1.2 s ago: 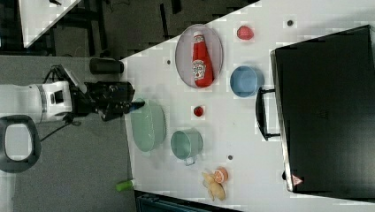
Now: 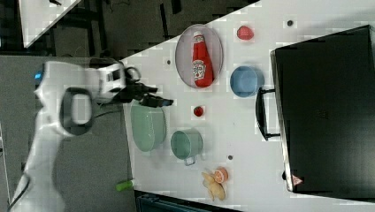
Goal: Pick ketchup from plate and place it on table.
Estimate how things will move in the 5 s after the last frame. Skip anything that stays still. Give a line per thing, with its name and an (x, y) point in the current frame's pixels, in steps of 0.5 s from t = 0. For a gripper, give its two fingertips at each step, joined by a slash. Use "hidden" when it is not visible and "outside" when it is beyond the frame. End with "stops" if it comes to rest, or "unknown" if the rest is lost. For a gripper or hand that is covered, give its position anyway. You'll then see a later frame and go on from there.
red ketchup bottle: (202, 62) (202, 62) (201, 60) (199, 57) (198, 55) (193, 56) (183, 60) (192, 75) (203, 91) (214, 106) (223, 107)
black robot gripper: (173, 102)/(158, 90) (195, 85)/(184, 78) (208, 73)/(198, 69) (211, 68)/(201, 63) (211, 64)/(201, 61) (205, 66)/(195, 62) (195, 71)/(184, 66) (204, 87)/(193, 83) (215, 104)/(204, 102) (226, 120)/(214, 119) (232, 121)/(218, 119)

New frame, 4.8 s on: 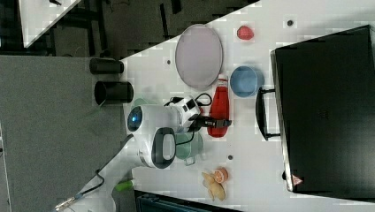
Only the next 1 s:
red ketchup bottle: (219, 109) (226, 104) (224, 102)
black robot gripper: (231, 123)/(219, 121) (227, 115)/(212, 111) (201, 98)/(184, 88)

